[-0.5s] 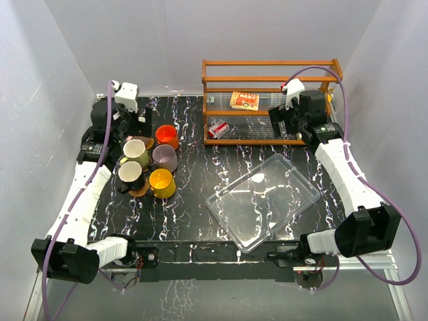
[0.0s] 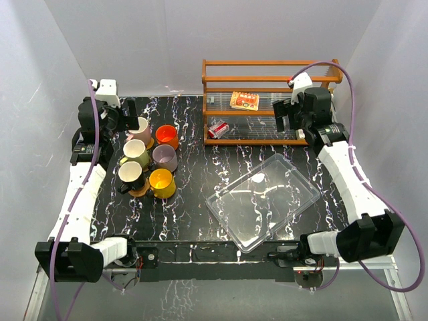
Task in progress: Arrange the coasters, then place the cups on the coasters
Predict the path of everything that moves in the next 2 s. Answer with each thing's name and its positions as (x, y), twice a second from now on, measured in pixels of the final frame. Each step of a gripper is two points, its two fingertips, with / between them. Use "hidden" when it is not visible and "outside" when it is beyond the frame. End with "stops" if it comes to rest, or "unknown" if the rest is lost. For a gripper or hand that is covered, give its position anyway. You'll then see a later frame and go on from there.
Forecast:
robot's right gripper: (279, 119)/(306, 111) (282, 111)/(312, 102) (287, 113)/(317, 103) (285, 118)/(314, 108) (285, 119)/(314, 108)

